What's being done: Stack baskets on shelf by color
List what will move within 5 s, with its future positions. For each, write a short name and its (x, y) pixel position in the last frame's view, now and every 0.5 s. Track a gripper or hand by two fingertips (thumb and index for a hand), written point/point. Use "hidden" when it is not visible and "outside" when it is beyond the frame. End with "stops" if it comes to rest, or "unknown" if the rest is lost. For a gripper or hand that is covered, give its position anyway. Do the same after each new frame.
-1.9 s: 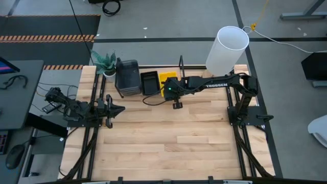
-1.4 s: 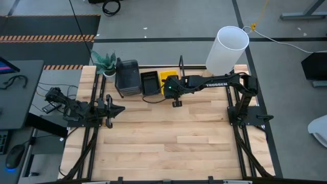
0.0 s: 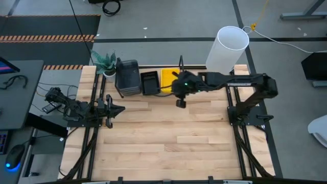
human hand: outside outside outside outside outside outside outside (1, 167)/(8, 157) (3, 156)/(16, 142) stops
robot's right gripper: (171, 94)/(171, 91) (183, 97)/(184, 95) (195, 99)/(195, 98) (200, 99)/(200, 97) stops

